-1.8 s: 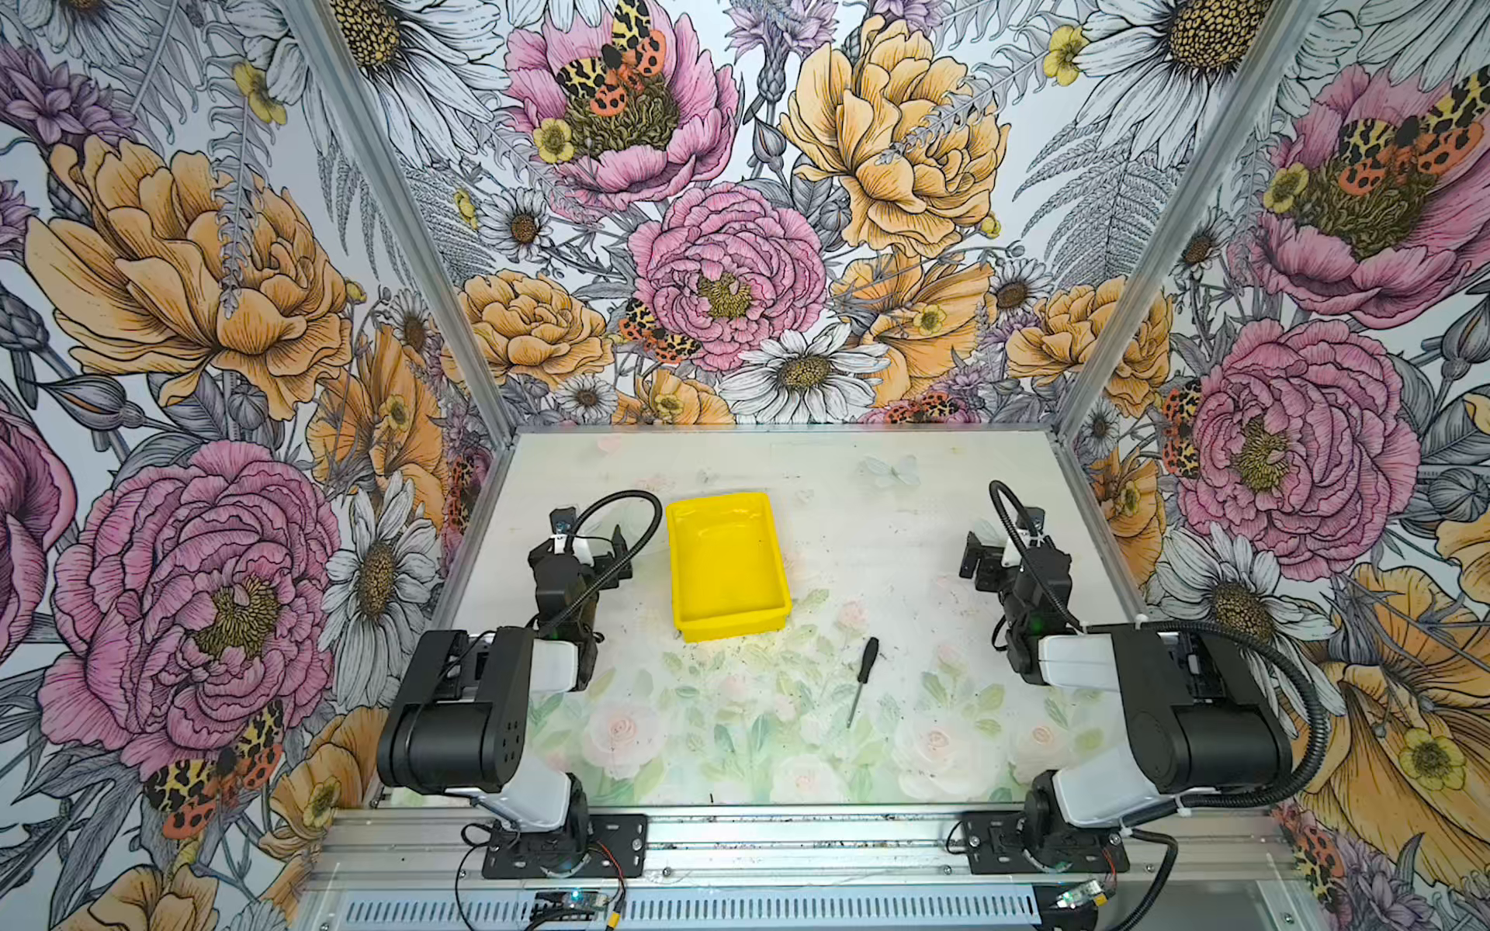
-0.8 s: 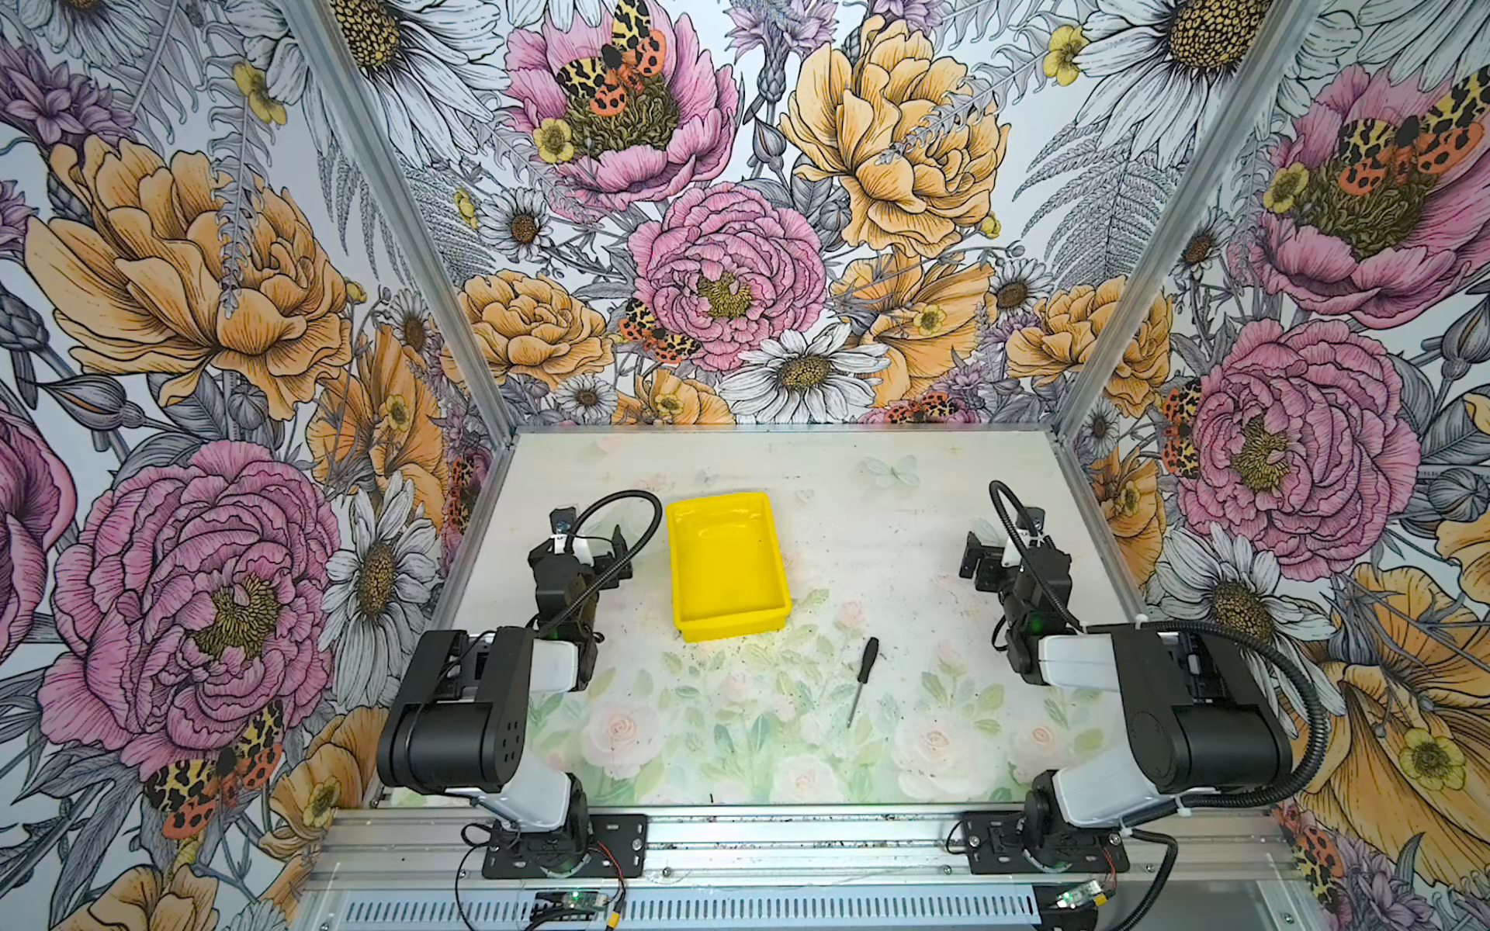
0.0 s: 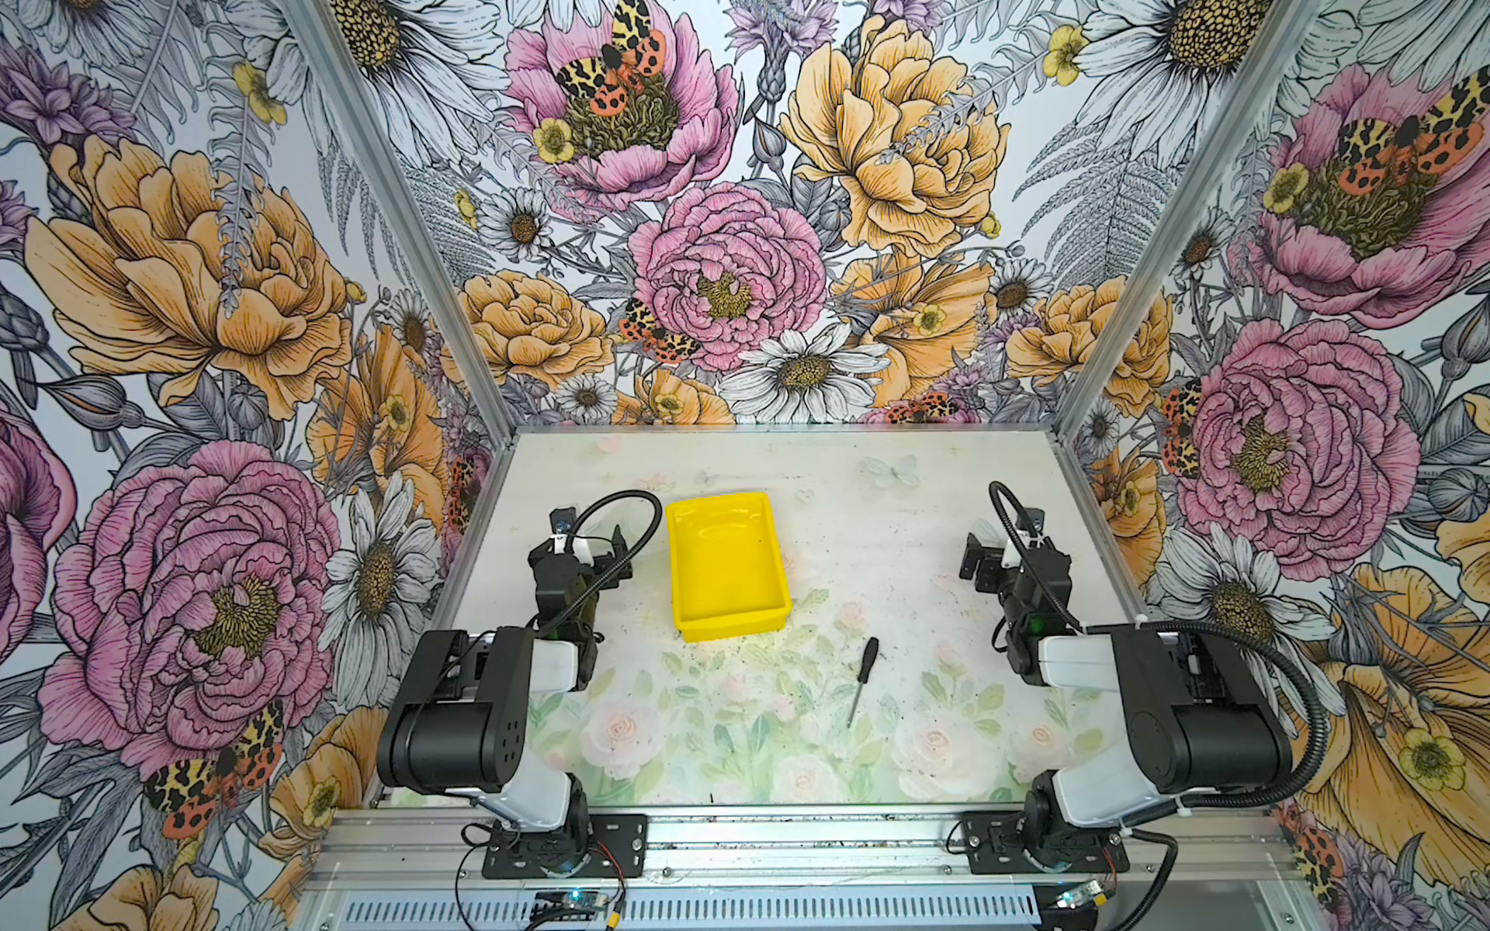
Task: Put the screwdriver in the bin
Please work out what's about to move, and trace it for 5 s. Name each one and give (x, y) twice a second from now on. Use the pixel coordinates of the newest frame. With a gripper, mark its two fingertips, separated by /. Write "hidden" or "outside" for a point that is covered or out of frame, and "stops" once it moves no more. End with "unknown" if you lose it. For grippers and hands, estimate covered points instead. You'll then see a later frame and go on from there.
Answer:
black-handled screwdriver: (864, 677) (864, 677) (864, 677) (864, 677) (864, 677) (864, 677) (864, 677) (864, 677) (856, 677) (840, 663) (806, 626)
robot's left gripper: (559, 536)/(618, 529) (559, 536)/(618, 529) (541, 532)/(604, 521) (531, 550)/(593, 524) (599, 568)/(658, 555) (674, 622)/(732, 631) (717, 645)/(777, 665) (709, 653)/(766, 671) (701, 648)/(757, 664) stops
robot's right gripper: (972, 536)/(1031, 544) (972, 536)/(1031, 544) (976, 523)/(1036, 530) (974, 538)/(1038, 553) (924, 581)/(984, 591) (873, 636)/(931, 637) (855, 656)/(911, 655) (847, 650)/(883, 650) (843, 646)/(854, 646) (832, 638)/(844, 637) (803, 590)/(816, 589)

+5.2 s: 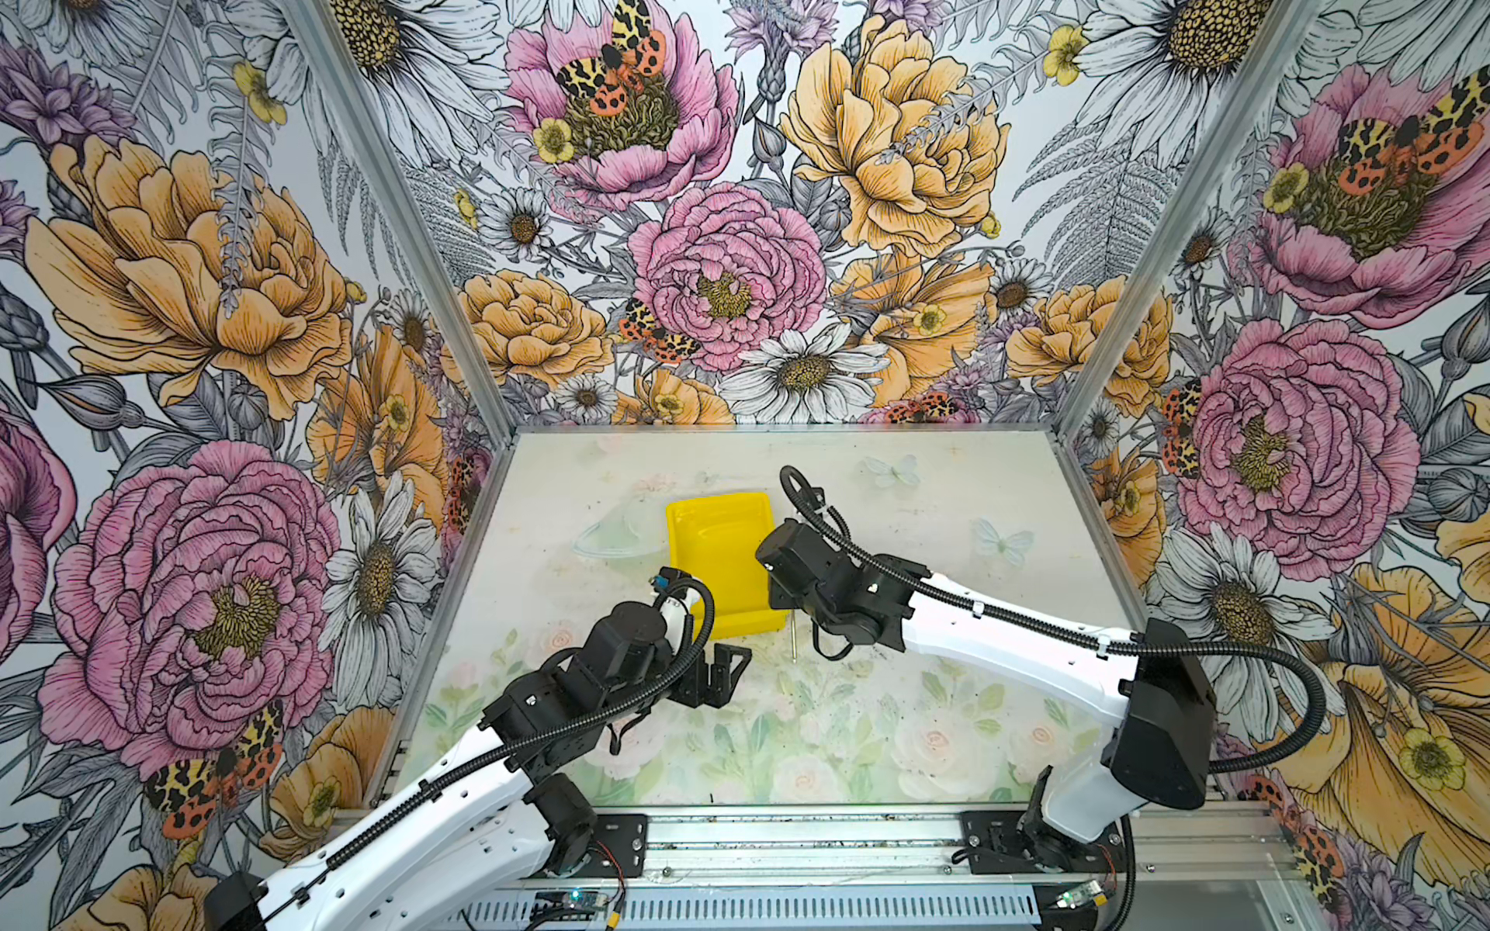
black-handled screwdriver: (791, 610) (764, 547) (719, 547) (716, 554) (707, 557) (702, 564) stops
robot's left gripper: (692, 639)/(748, 654) (654, 599)/(715, 609) (618, 599)/(679, 594) (615, 608)/(676, 602) (615, 610)/(676, 604) (617, 611)/(678, 605) (618, 611)/(679, 606) (622, 610)/(683, 610) (623, 608)/(682, 612) (616, 607)/(675, 612) (602, 611)/(666, 606)
robot's right gripper: (784, 564)/(796, 564) (751, 509)/(763, 508) (707, 521)/(718, 519) (709, 536)/(719, 536) (700, 537)/(709, 537) (694, 544)/(704, 545) (687, 548)/(703, 548) (673, 539)/(706, 535) (679, 510)/(739, 503) (774, 519)/(841, 519) (932, 532)/(1000, 544)

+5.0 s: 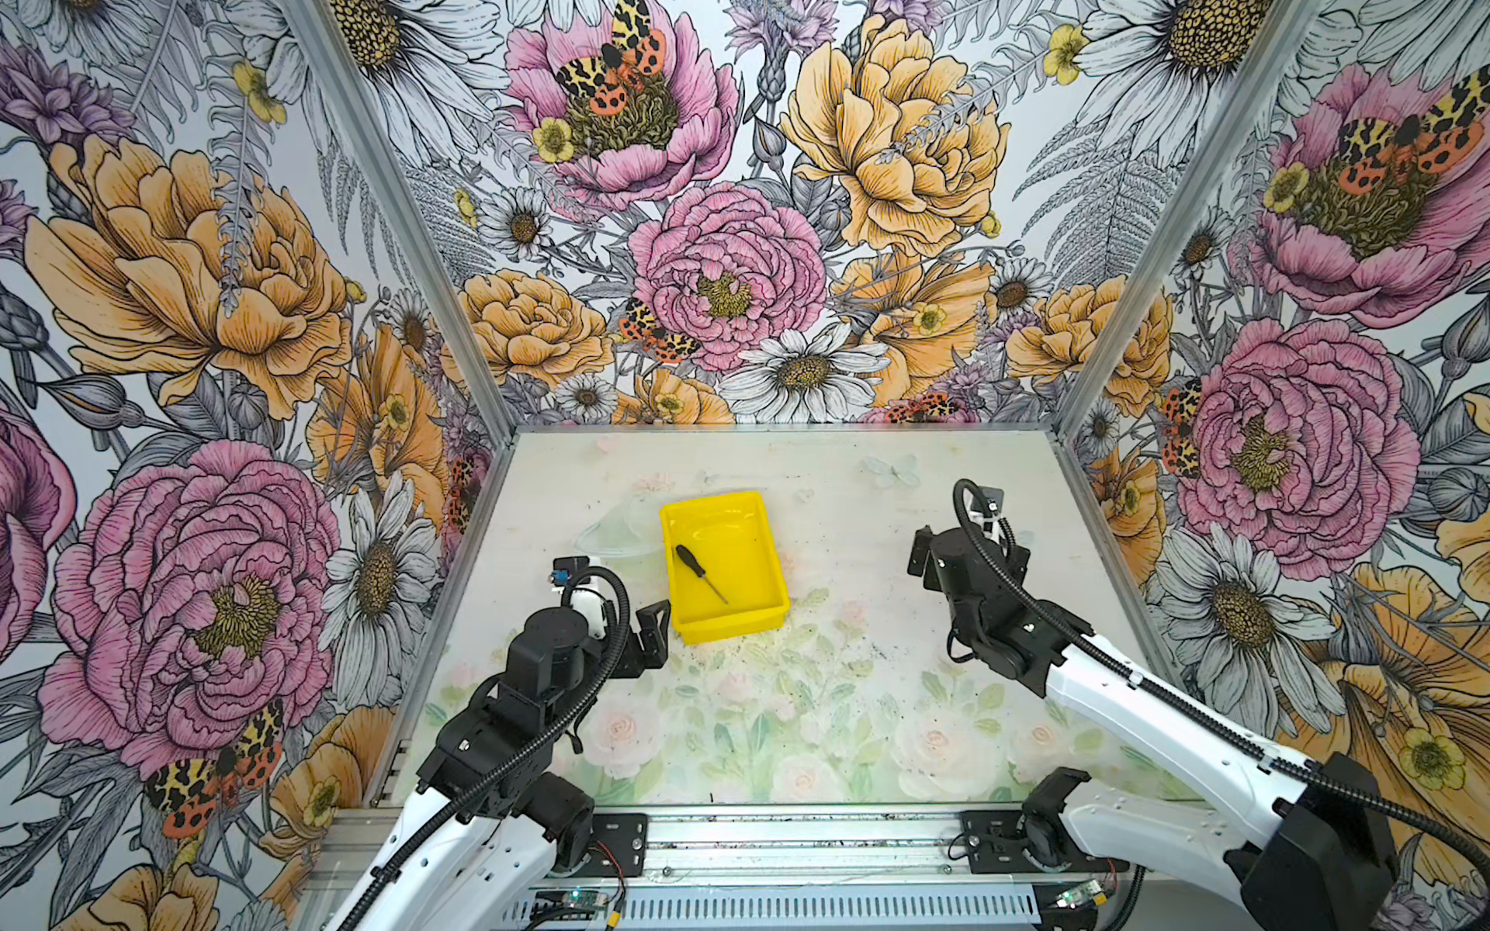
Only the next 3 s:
robot's left gripper: (604, 610)/(667, 606) (566, 602)/(636, 597) (535, 579)/(599, 563) (550, 556)/(611, 546) (556, 543)/(615, 535) stops
robot's right gripper: (928, 531)/(996, 543) (941, 553)/(1007, 558) (977, 546)/(1043, 555) (997, 549)/(1060, 564) (988, 538)/(1049, 551) (976, 534)/(1036, 543) (975, 534)/(1035, 543)

